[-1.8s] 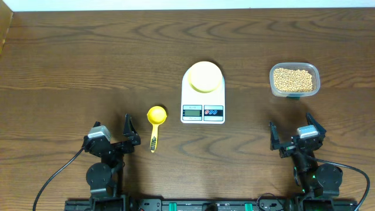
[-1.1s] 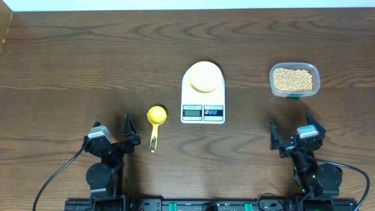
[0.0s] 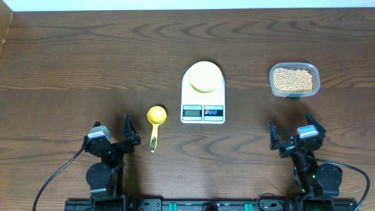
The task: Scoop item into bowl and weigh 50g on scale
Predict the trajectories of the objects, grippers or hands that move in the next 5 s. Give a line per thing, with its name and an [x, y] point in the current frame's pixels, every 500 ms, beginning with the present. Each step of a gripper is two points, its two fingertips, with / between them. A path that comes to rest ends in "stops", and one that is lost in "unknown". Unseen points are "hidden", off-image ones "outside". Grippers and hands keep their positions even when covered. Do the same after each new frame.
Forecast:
robot's left gripper: [100, 122]/[128, 116] [100, 122]/[128, 116] [100, 122]/[128, 116] [100, 122]/[128, 116] [100, 122]/[128, 116] [100, 122]/[128, 116] [100, 122]/[128, 116] [107, 115]/[135, 114] [103, 106]/[133, 104] [114, 118]/[141, 110] [121, 126]/[146, 114]

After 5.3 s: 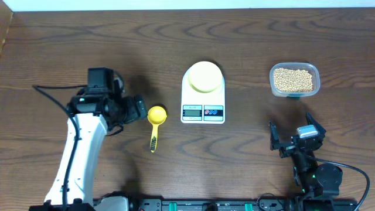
yellow measuring scoop: [156, 124] [156, 124] [156, 124] [157, 122] [161, 116] [158, 116] [154, 123] [156, 132] stops
robot's left gripper: [118, 119]/[144, 109] [126, 122]/[151, 114] [129, 117]/[154, 110] [140, 113]/[158, 110] [149, 109]/[150, 108] [141, 112]/[142, 112] [137, 120]/[138, 119] [141, 135]/[142, 134] [143, 136]/[144, 135] [137, 135]/[138, 134] [139, 129]/[140, 128]
robot's right gripper: [271, 122]/[304, 114] [271, 122]/[304, 114] [271, 122]/[304, 114] [271, 122]/[304, 114] [271, 122]/[304, 114] [271, 122]/[304, 114] [271, 122]/[304, 114] [271, 122]/[304, 114] [271, 122]/[304, 114] [271, 122]/[304, 114] [252, 136]/[264, 128]

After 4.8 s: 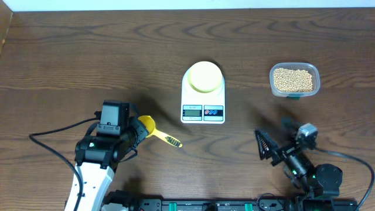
yellow measuring scoop: [156, 130] [156, 128] [158, 128] [161, 122] [167, 123] [174, 124] [174, 125] [174, 126] [175, 126] [196, 140] [267, 138]
robot's left gripper: [138, 130]/[139, 130] [140, 128]/[140, 127] [142, 128]/[143, 128] [144, 121]/[144, 121] [153, 123]/[153, 122] [157, 124]/[158, 123] [157, 124]/[158, 123] [157, 124]/[158, 123] [157, 124]/[158, 123] [150, 127]/[160, 118] [147, 130]/[163, 116]
robot's right gripper: [256, 130]/[278, 120] [258, 131]/[268, 124] [255, 114]/[265, 115] [213, 134]/[224, 131] [184, 128]/[194, 126] [178, 129]/[182, 129] [179, 131]/[179, 131] [180, 132]/[180, 132] [180, 131]/[180, 131] [197, 145]/[197, 145] [269, 145]/[269, 145]

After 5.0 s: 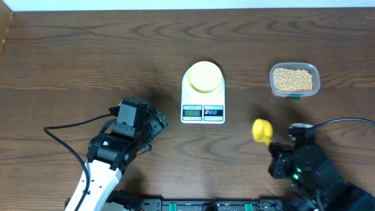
yellow measuring scoop: [267, 138] [288, 137] [294, 134] stops
robot's left gripper: [147, 130]/[163, 116] [153, 124]/[164, 116] [175, 118]/[176, 118] [199, 114]/[200, 114] [207, 113]/[208, 113] [207, 110]/[208, 110] stops
robot's right gripper: [269, 145]/[269, 145] [290, 144]/[290, 144] [295, 141]/[295, 141] stops

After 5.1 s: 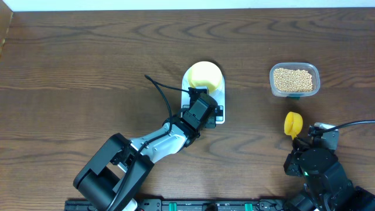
yellow measuring scoop: [295, 133] [295, 133] [295, 133] [295, 132] [299, 115] [300, 106] [299, 102] [294, 95] [292, 91] stops
robot's left gripper: [207, 110]/[208, 110] [206, 111]/[207, 111] [206, 112]/[206, 112] [194, 114]/[195, 114] [128, 93]/[129, 93] [87, 102]/[88, 101] [99, 103]/[100, 103] [132, 100]/[133, 99] [173, 103]/[174, 104] [200, 109]/[201, 109] [205, 110]/[205, 110]
robot's right gripper: [296, 140]/[296, 140] [296, 140]/[296, 140] [296, 140]/[296, 140] [295, 139]/[295, 139] [297, 123]/[297, 123] [301, 112]/[301, 112] [299, 101]/[299, 101] [294, 97]/[294, 97] stops

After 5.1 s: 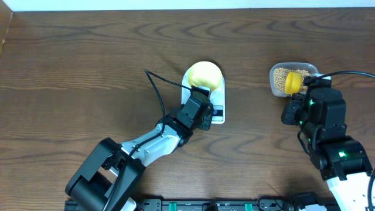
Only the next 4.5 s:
robot's left gripper: [204, 109]/[205, 109] [206, 108]/[206, 108] [206, 111]/[207, 111] [207, 111]/[207, 112] [202, 115]/[203, 116] [170, 112]/[197, 121] [139, 98]/[165, 114] [139, 107]/[159, 131] [142, 101]/[159, 128] [142, 101]/[158, 129]

